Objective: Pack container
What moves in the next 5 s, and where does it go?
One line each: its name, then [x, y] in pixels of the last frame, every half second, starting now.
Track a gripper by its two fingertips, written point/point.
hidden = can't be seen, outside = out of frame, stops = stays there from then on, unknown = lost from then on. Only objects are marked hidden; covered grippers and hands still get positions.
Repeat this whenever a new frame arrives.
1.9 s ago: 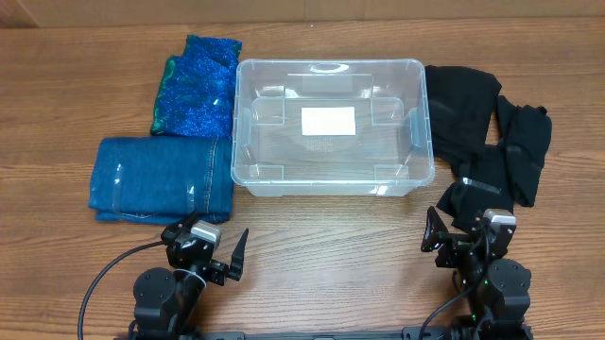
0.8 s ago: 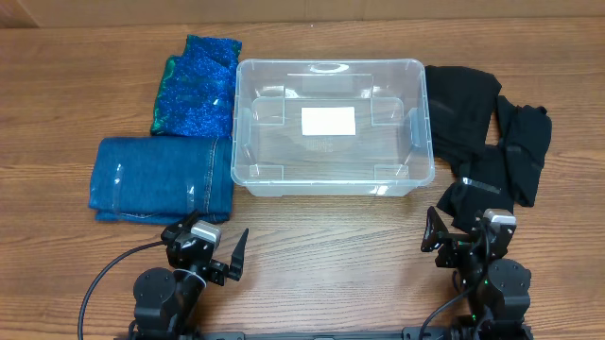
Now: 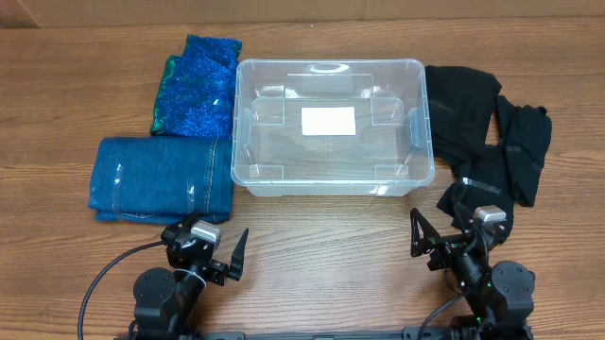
folded blue jeans: [162, 179] [162, 179] [162, 179] [162, 179] [162, 179] [162, 179] [162, 179] [162, 179] [166, 177] [139, 146] [277, 116]
left gripper: [197, 212]/[248, 229] [198, 212]/[249, 229] [199, 212]/[250, 229] [199, 212]/[250, 229] [199, 210]/[250, 228] [161, 187]/[215, 191] [100, 136]/[130, 160] [90, 142]/[115, 165] [118, 162]/[124, 170] [94, 121]/[93, 127] [238, 88]/[233, 99]
right gripper: [413, 209]/[459, 201] [448, 151]/[501, 144] [510, 98]/[526, 123] [497, 87]/[503, 110] [500, 79]/[511, 100] [518, 71]/[523, 106] stops

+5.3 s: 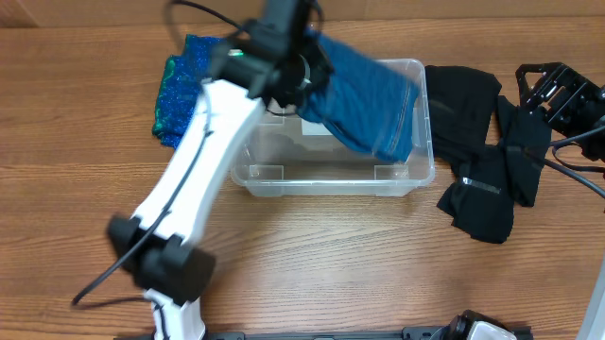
folded blue jeans: [359, 98] [340, 134] [335, 134] stops
blue sequined garment: [197, 94] [197, 94] [197, 94] [199, 94] [194, 102] [241, 99] [288, 95] [320, 100] [298, 129] [289, 130] [287, 129]
left gripper: [324, 68]/[318, 83] [331, 85]/[312, 102] [142, 45]/[159, 76] [173, 99]/[178, 110] [169, 95]/[171, 103] [226, 89]/[223, 99] [282, 83]/[276, 94] [325, 83]/[315, 97] [312, 102]/[301, 122] [313, 101]/[305, 120] [281, 62]/[282, 97]

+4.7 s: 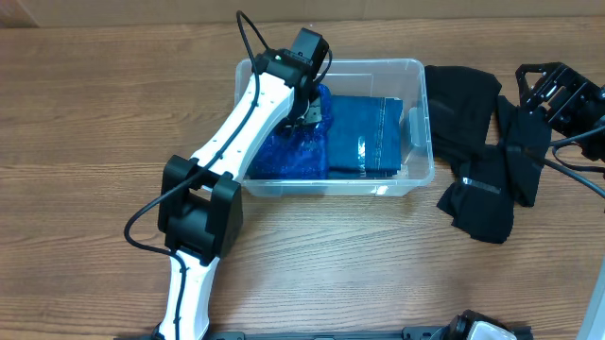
large folded black garment: [461, 113] [461, 113] [461, 113] [461, 117] [444, 122] [404, 124] [364, 126] [372, 131] stops
left gripper: [319, 106]/[312, 123] [255, 33]/[263, 79] [212, 46]/[224, 91] [185, 54]/[201, 98] stops
right gripper: [518, 68]/[524, 108] [514, 74]/[521, 111] [488, 90]/[495, 120] [477, 104]/[483, 123] [470, 108]/[472, 119] [434, 103]/[436, 115] [399, 98]/[399, 111] [403, 85]/[403, 104] [374, 115]/[382, 134] [494, 100]/[513, 133] [538, 108]/[555, 137]

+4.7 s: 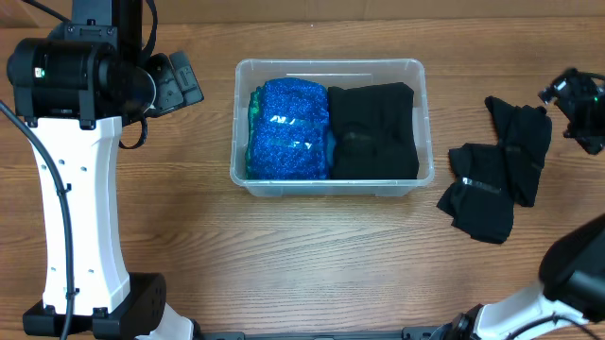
narrow black garment: [522, 148] [519, 147] [516, 139] [487, 108] [373, 98] [355, 123] [351, 131] stops
small taped black garment: [478, 193] [478, 193] [478, 193] [475, 196] [475, 196] [475, 196] [475, 196] [475, 196] [475, 196] [473, 194] [461, 187]
right gripper: [542, 94]/[565, 132] [536, 116]/[547, 141] [533, 128]/[535, 141] [512, 99]/[514, 110] [397, 87]/[400, 101] [361, 98]/[369, 116] [343, 111]/[357, 131] [377, 100]/[388, 123] [454, 107]/[461, 135] [476, 166]/[484, 192] [467, 152]/[473, 172]

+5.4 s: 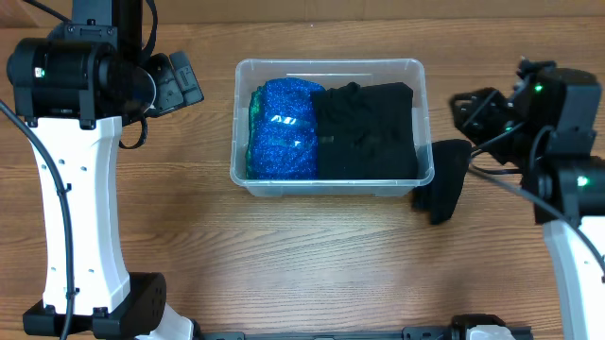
small taped black garment: [443, 180] [458, 196] [458, 196] [459, 194] [459, 192] [454, 187] [438, 127] [402, 130] [388, 131] stops
right gripper: [452, 100]/[461, 130] [429, 130]/[452, 153] [454, 142]/[490, 178] [463, 157]/[485, 184] [473, 173]/[479, 190] [477, 175]/[480, 188] [456, 134]/[459, 145] [411, 127]/[416, 140] [384, 124]/[392, 141] [370, 123]/[382, 146] [365, 97]/[363, 134]

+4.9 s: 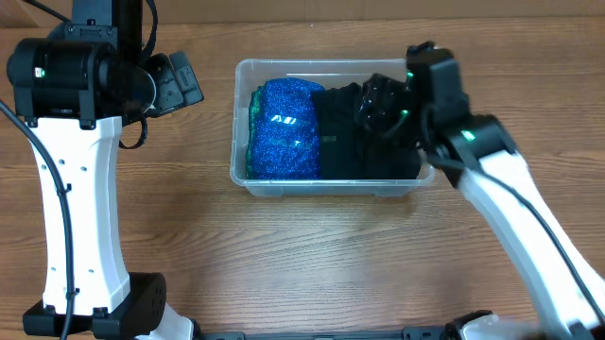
right gripper: [365, 85]/[359, 121] [366, 144]/[378, 185] [370, 179]/[393, 225] [384, 186]/[413, 224] [405, 207]/[449, 212] [419, 222]/[474, 202] [414, 218]/[464, 202] [413, 213]/[462, 203] stops

